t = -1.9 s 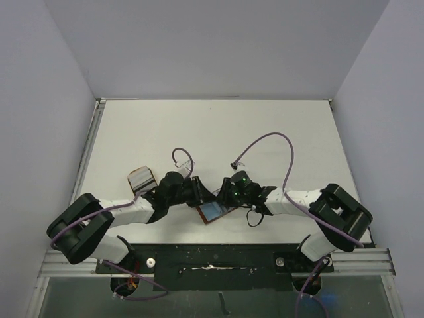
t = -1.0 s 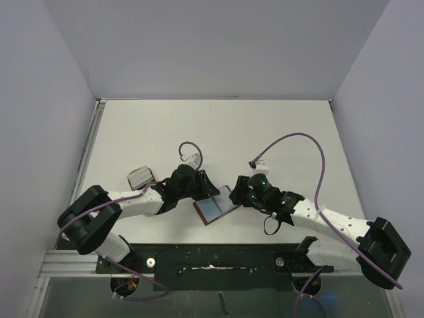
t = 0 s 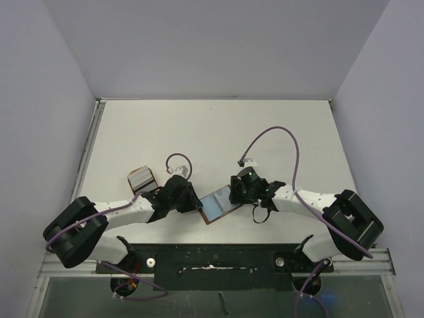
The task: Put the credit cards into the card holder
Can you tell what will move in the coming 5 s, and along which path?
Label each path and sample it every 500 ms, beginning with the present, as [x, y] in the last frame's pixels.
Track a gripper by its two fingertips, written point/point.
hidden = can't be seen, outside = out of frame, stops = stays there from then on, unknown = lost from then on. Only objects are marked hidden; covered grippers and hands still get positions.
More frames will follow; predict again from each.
grey credit card with black stripe: [149, 195] hidden [149, 195] [149, 195] [149, 195] [149, 195] [148, 194] [148, 192] [155, 181] [161, 170] [185, 177]
robot's left gripper: [199, 205]/[202, 205] [199, 194]/[202, 194] [177, 162]/[182, 163] [146, 163]/[156, 168] [139, 180]/[149, 187] [136, 179]/[145, 185] [137, 179]/[143, 183] [140, 179]/[142, 180] [145, 175]/[145, 175] [155, 165]/[155, 165] [186, 176]/[186, 176]
robot's right gripper: [230, 198]/[239, 197] [235, 202]/[240, 202] [234, 197]/[244, 198] [236, 196]/[246, 196] [238, 193]/[248, 194] [241, 191]/[251, 191] [242, 190]/[252, 191] [242, 190]/[253, 191] [241, 190]/[252, 190] [235, 197]/[246, 198] [228, 195]/[237, 195]

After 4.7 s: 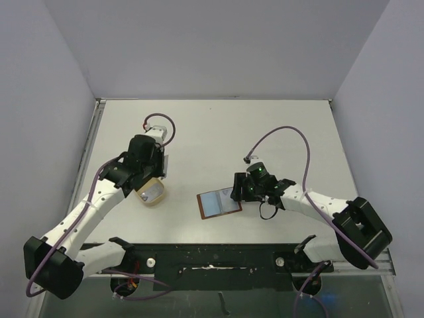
brown card holder with clear sleeves: [219, 203] [215, 203] [209, 205] stops
grey credit card with black stripe: [163, 166] [194, 182] [199, 193] [201, 202] [201, 205] [200, 205] [201, 206] [203, 201] [205, 200] [206, 203] [207, 203]
robot's left gripper: [164, 166]/[164, 166] [192, 180]/[192, 180] [196, 191]/[196, 191] [195, 200]/[195, 200] [194, 203]/[194, 203] [193, 204]/[193, 204] [195, 204]/[195, 204] [198, 198]/[198, 198] [201, 196]/[201, 196] [203, 200]/[203, 200] [203, 201]/[203, 201]
robot's right gripper: [232, 196]/[242, 196] [227, 197]/[235, 197] [219, 200]/[228, 200] [213, 200]/[223, 199] [221, 200]/[230, 200] [231, 199]/[238, 199] [236, 203]/[242, 203] [228, 195]/[233, 195] [217, 195]/[222, 195] [222, 198]/[227, 198] [226, 202]/[229, 202]

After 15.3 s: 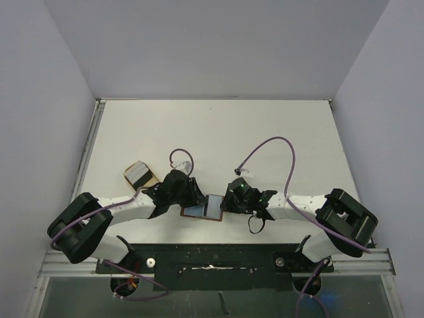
robot's left gripper: [203, 201]/[206, 200] [196, 201]/[200, 201] [190, 199]/[194, 198] [195, 196]/[199, 195] [204, 197]/[208, 196] [203, 200]/[207, 199] [205, 200]/[208, 200] [208, 201]/[211, 201] [203, 201]/[208, 200] [204, 201]/[208, 201] [207, 202]/[210, 201]

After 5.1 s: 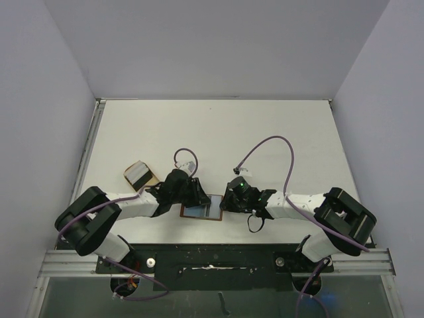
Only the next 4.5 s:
brown card holder with clear sleeves: [201, 207] [208, 206] stops
robot's left gripper: [207, 202]/[210, 201] [211, 198]/[215, 198] [194, 175]/[201, 175] [151, 161]/[159, 163] [140, 175]/[147, 178] [135, 172]/[142, 176] [135, 173]/[139, 175] [138, 174]/[138, 174] [141, 174]/[141, 174] [155, 166]/[155, 166]
robot's right gripper: [221, 205]/[223, 206] [225, 199]/[227, 199] [228, 196]/[233, 197] [230, 192]/[236, 192] [232, 193]/[237, 193] [234, 192]/[239, 192] [234, 191]/[239, 192] [234, 191]/[239, 192] [234, 191]/[239, 192] [229, 185]/[233, 185]

